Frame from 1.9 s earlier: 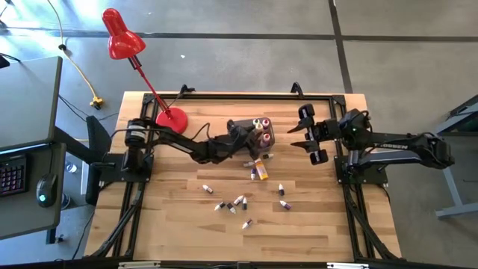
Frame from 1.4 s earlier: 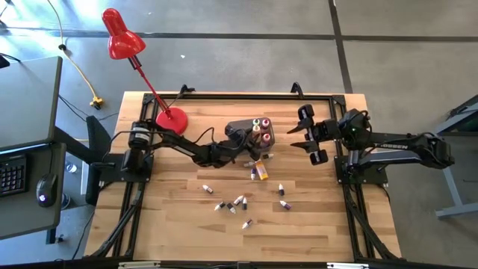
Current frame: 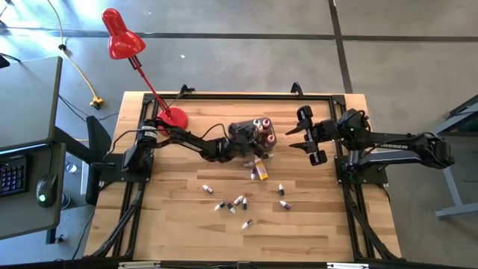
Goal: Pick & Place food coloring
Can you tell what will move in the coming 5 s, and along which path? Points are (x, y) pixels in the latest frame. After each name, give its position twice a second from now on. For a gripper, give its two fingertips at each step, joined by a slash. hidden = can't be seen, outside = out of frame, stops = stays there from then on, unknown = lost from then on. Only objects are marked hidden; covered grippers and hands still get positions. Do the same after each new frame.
robot's left gripper: (258, 129)/(263, 133) (262, 130)/(266, 134) (262, 131)/(267, 137) (261, 127)/(267, 134) (257, 133)/(262, 139) (261, 134)/(261, 134) (260, 135)/(260, 135) (265, 134)/(265, 134) (261, 134)/(261, 134) (249, 131)/(249, 131) (232, 125)/(234, 127)
robot's right gripper: (290, 144)/(287, 134) (289, 144)/(287, 134) (289, 144)/(286, 134) (289, 144)/(286, 134) (289, 145)/(286, 135) (289, 145)/(286, 135) (289, 145)/(286, 135) (289, 145)/(286, 135) (286, 147)/(283, 137) (273, 162)/(273, 155) (261, 168)/(263, 163)

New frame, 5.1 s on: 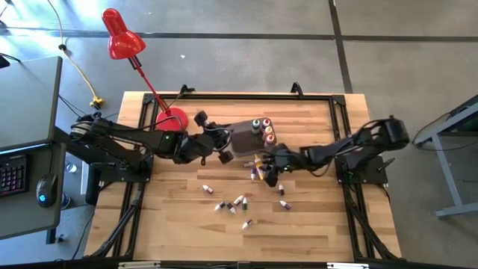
large yellow food coloring bottle: (261, 169) (259, 169) (261, 174) (255, 178) (254, 175) (253, 172) (253, 163) (257, 136) (263, 143) (269, 151) (270, 151)
small white-capped dropper bottle: (253, 174) (253, 174) (252, 177) (246, 196) stops
robot's left gripper: (231, 124)/(234, 128) (228, 124)/(232, 131) (227, 125)/(231, 131) (228, 126)/(231, 132) (228, 126)/(231, 132) (228, 126)/(231, 132) (228, 126)/(231, 132) (227, 124)/(230, 130) (250, 140)/(252, 147) (267, 148)/(268, 156) (268, 143)/(269, 157)
robot's right gripper: (259, 168)/(261, 163) (257, 167)/(260, 162) (258, 178)/(260, 171) (258, 180)/(258, 174) (258, 178)/(258, 169) (260, 180)/(259, 170) (256, 173)/(257, 166) (262, 136)/(265, 130) (276, 153)/(276, 146) (270, 157)/(269, 149) (270, 156)/(270, 149)

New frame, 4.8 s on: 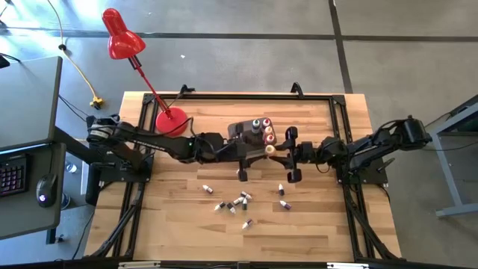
large yellow food coloring bottle: (270, 152) (270, 151) (270, 151) (270, 151) (270, 152) (270, 152) (267, 149) (259, 137) stops
robot's left gripper: (267, 145)/(268, 155) (270, 143)/(270, 159) (273, 149)/(274, 157) (274, 148)/(274, 161) (274, 148)/(275, 158) (274, 149)/(275, 156) (272, 144)/(273, 150) (263, 129)/(266, 134) (260, 125)/(264, 129) (257, 126)/(262, 129) (264, 126)/(271, 135)
robot's right gripper: (270, 156)/(270, 149) (270, 156)/(270, 149) (270, 156)/(269, 149) (270, 156)/(269, 149) (270, 156)/(269, 149) (270, 156)/(269, 149) (269, 153)/(270, 141) (283, 129)/(292, 120) (301, 125)/(309, 117) (303, 128)/(310, 120) (301, 130)/(309, 121)

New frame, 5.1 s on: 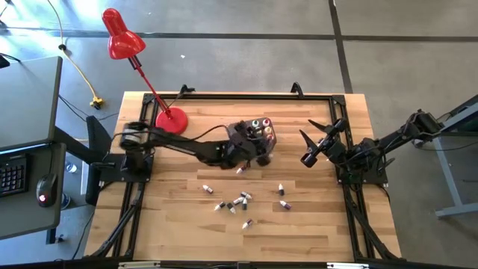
small white-capped dropper bottle: (220, 206) (220, 206) hidden (218, 207) hidden hidden (205, 205) stops
small white-capped dropper bottle: (238, 201) (238, 201) hidden hidden hidden hidden (243, 137) stops
robot's left gripper: (264, 128)/(270, 138) (228, 172)/(232, 184) (237, 195)/(238, 206) (238, 197)/(239, 205) (243, 181)/(244, 184) (243, 135)/(245, 139) (233, 152)/(234, 161) (207, 185)/(207, 194) (210, 185)/(209, 193) (230, 169)/(230, 170) (245, 134)/(246, 136)

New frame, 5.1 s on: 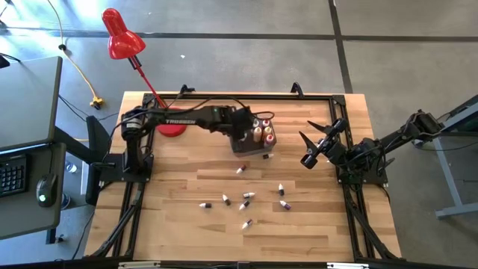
small white-capped dropper bottle: (281, 190) (281, 190) (281, 190) hidden (279, 197) (280, 197) (280, 197) (280, 197) (281, 195) (275, 201) (269, 208)
robot's left gripper: (243, 131)/(243, 134) (246, 130)/(247, 138) (223, 129)/(226, 138) (219, 131)/(222, 140) (216, 121)/(219, 129) (216, 121)/(219, 130) (216, 121)/(219, 130) (216, 124)/(220, 132) stops
robot's right gripper: (300, 132)/(308, 122) (298, 134)/(306, 124) (279, 161)/(281, 151) (281, 184)/(286, 178) (278, 189)/(283, 182) (289, 212)/(286, 202) (289, 212)/(284, 204) (286, 207)/(283, 198) (280, 198)/(281, 189) (282, 195)/(286, 189) (275, 198)/(279, 192)

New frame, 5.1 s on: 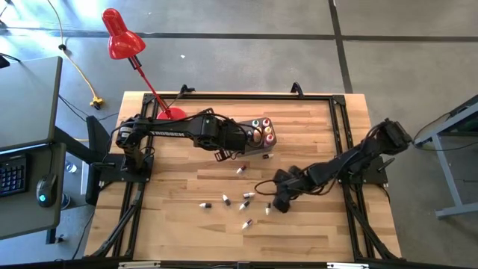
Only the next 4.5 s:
large green food coloring bottle: (255, 127) (255, 127) (255, 127) (255, 127) (255, 127) (255, 127) (255, 127) (255, 127) (261, 120) (261, 120)
small white-capped dropper bottle: hidden hidden hidden (235, 139) (235, 139) (235, 139) (235, 139) (235, 139) (243, 132) hidden
small white-capped dropper bottle: (249, 195) (249, 195) (249, 195) (249, 195) (249, 195) (249, 195) (249, 195) (249, 195) (240, 193) (238, 189)
robot's left gripper: (216, 127)/(219, 135) (204, 163)/(205, 171) (208, 197)/(208, 205) (206, 192)/(206, 200) (202, 194)/(201, 202) (202, 200)/(200, 208) (207, 195)/(207, 198) (234, 156)/(234, 160) (248, 140)/(249, 144) (248, 122)/(249, 126)
robot's right gripper: (274, 195)/(278, 188) (275, 180)/(277, 171) (268, 179)/(269, 170) (267, 177)/(269, 168) (267, 177)/(269, 169) (267, 177)/(269, 168) (266, 186)/(266, 177) (252, 199)/(250, 189) (250, 193)/(248, 184) (252, 192)/(251, 183)

